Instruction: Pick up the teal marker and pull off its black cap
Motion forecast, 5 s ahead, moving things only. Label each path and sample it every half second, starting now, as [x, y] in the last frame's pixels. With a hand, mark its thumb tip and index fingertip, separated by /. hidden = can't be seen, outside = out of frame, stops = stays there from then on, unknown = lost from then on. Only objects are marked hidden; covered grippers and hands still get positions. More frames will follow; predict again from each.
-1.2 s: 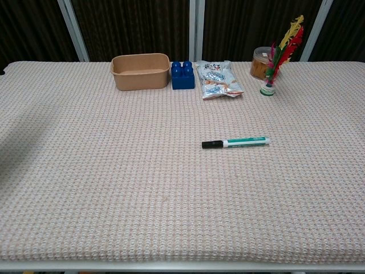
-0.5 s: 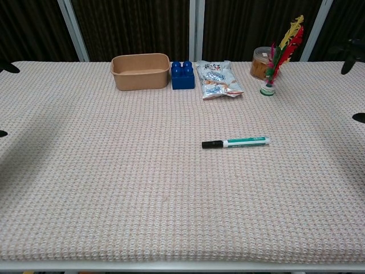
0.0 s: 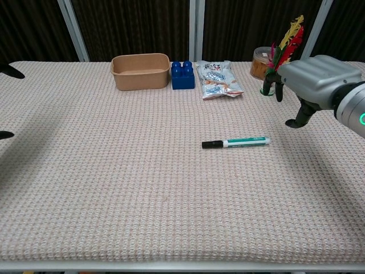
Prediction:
teal and white marker: [242, 142] [242, 142] [242, 142] [242, 142] [242, 141] [238, 99] [228, 58] [203, 64] [186, 70] [176, 73] [169, 75]
black marker cap: [212, 144] [212, 144] [212, 144] [212, 144] [212, 144] [205, 99] [193, 56] [170, 63] [153, 68] [142, 72] [136, 74]
left hand: [14, 135]/[25, 77] [16, 139]/[29, 85] [12, 142]/[25, 87] [10, 141]/[21, 88] [9, 143]/[20, 90] [26, 101]/[31, 52] [62, 61]/[62, 18] [137, 71]/[140, 37] [136, 78]/[137, 50] [134, 81]/[133, 58] [136, 81]/[133, 65]
right hand: [286, 123]/[266, 95] [261, 137]/[249, 124] [256, 145]/[246, 134] [254, 146]/[246, 137] [254, 146]/[246, 137] [249, 104]/[244, 93] [239, 64]/[237, 50] [215, 71]/[211, 58] [199, 77]/[193, 64] [189, 81]/[182, 68] [182, 82]/[176, 70]

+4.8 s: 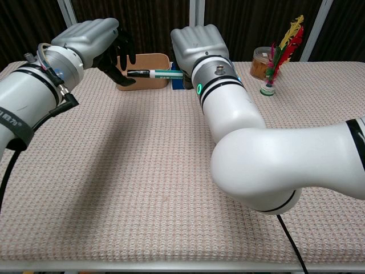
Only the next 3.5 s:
teal and white marker: [171, 74] [166, 76] [165, 75] [167, 73] [214, 93] [231, 136] stops
black marker cap: [138, 74] [133, 75] [132, 74] [131, 71] [88, 79] [88, 130] [85, 136] [85, 136]
left hand: [135, 82]/[133, 63] [136, 81]/[133, 67] [137, 81]/[133, 70] [136, 78]/[130, 67] [94, 86]/[86, 75] [88, 140]/[91, 118] [59, 94]/[54, 63] outside
right hand: [184, 82]/[178, 69] [179, 83]/[173, 71] [179, 82]/[172, 70] [182, 80]/[176, 68] [228, 100]/[221, 88] [245, 140]/[237, 126] [265, 110]/[251, 70] [354, 88]/[356, 49]

